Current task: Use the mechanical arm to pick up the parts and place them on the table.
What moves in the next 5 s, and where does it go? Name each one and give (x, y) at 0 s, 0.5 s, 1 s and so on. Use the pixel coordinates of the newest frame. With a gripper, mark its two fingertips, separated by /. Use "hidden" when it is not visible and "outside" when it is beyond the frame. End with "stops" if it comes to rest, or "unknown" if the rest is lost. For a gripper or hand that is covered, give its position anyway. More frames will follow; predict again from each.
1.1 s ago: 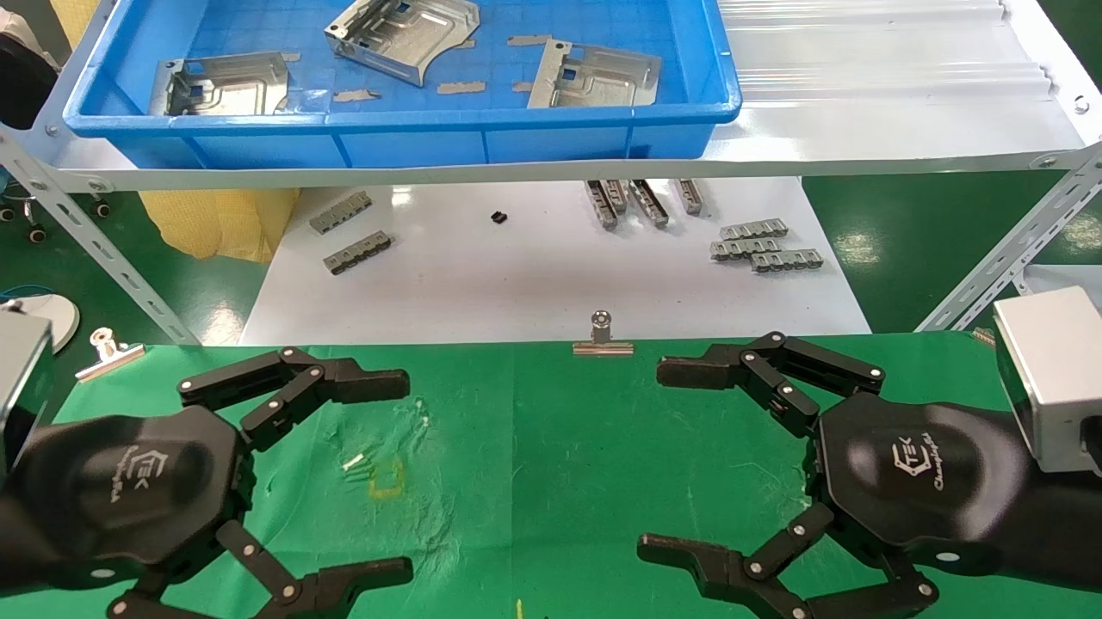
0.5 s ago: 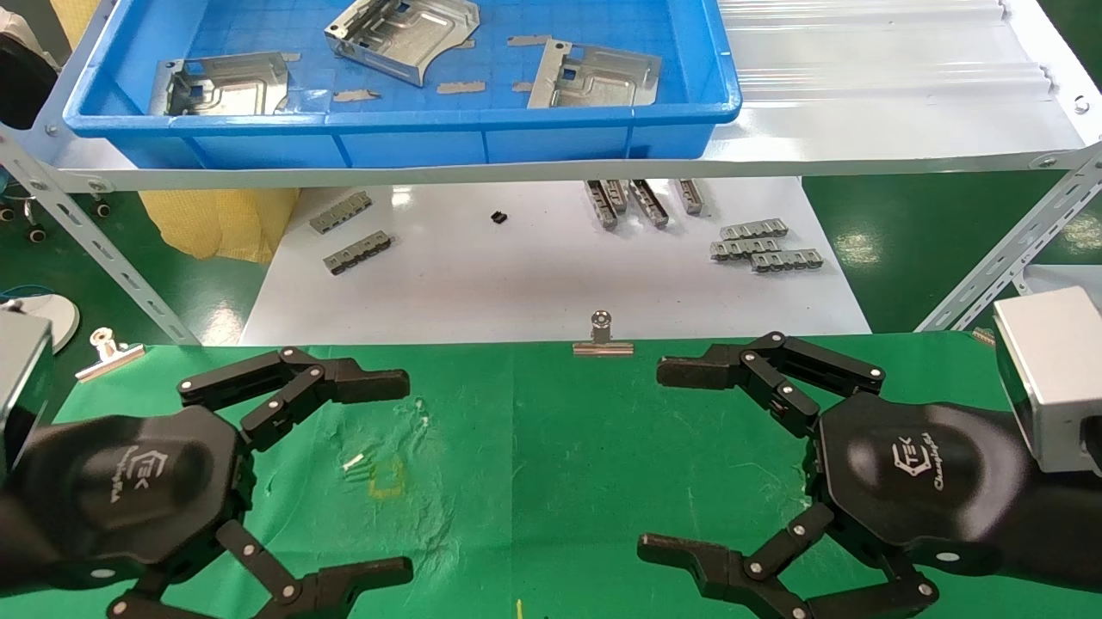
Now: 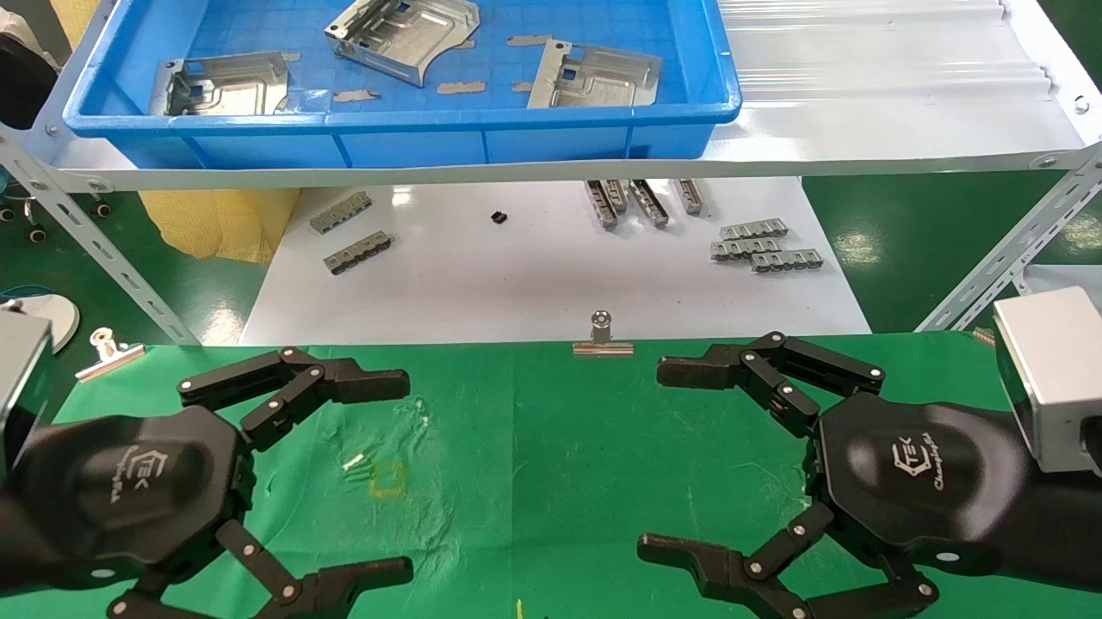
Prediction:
robot's left gripper: (430, 554)/(425, 400) (430, 554)/(425, 400) (430, 554)/(425, 400) (430, 554)/(425, 400) (430, 554)/(425, 400) (430, 554)/(425, 400) (437, 515)/(428, 366) (453, 123)/(407, 48) (435, 5)/outside (425, 33)/outside (419, 33)/(370, 6)
robot's right gripper: (741, 515)/(736, 375) (741, 515)/(736, 375) (741, 515)/(736, 375) (740, 513)/(735, 376) (728, 496)/(726, 385) (713, 462)/(713, 410) (709, 441)/(709, 428) (708, 438)/(708, 431) (708, 438)/(708, 431) (709, 444)/(709, 426) (715, 471)/(715, 403)

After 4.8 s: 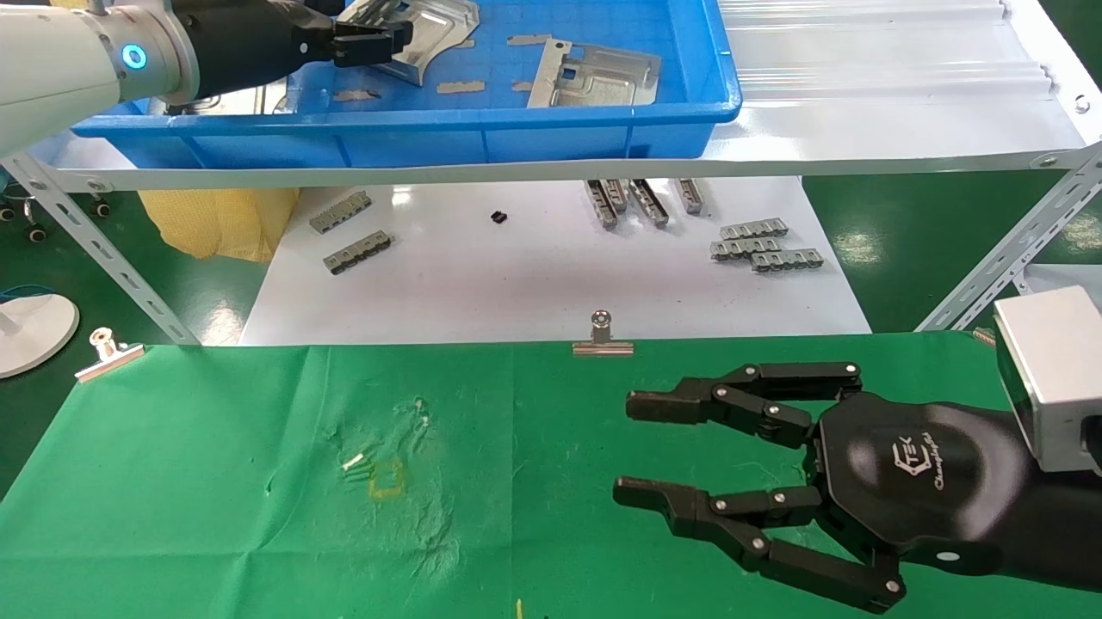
stamped silver metal plate: (403, 31) (416, 22) (428, 13) (441, 3) (446, 173) (398, 435) (382, 488) stops
robot's left gripper: (421, 33)/(365, 1) (413, 29)/(380, 11) outside outside (454, 123)/(450, 108) (411, 392)/(411, 379) (398, 441)/(400, 429) (404, 432)/(403, 410) (401, 421)/(390, 374) (405, 425)/(389, 355) (416, 418)/(396, 337)
robot's right gripper: (711, 458)/(711, 413) (726, 492)/(724, 388) (739, 511)/(735, 377) stops

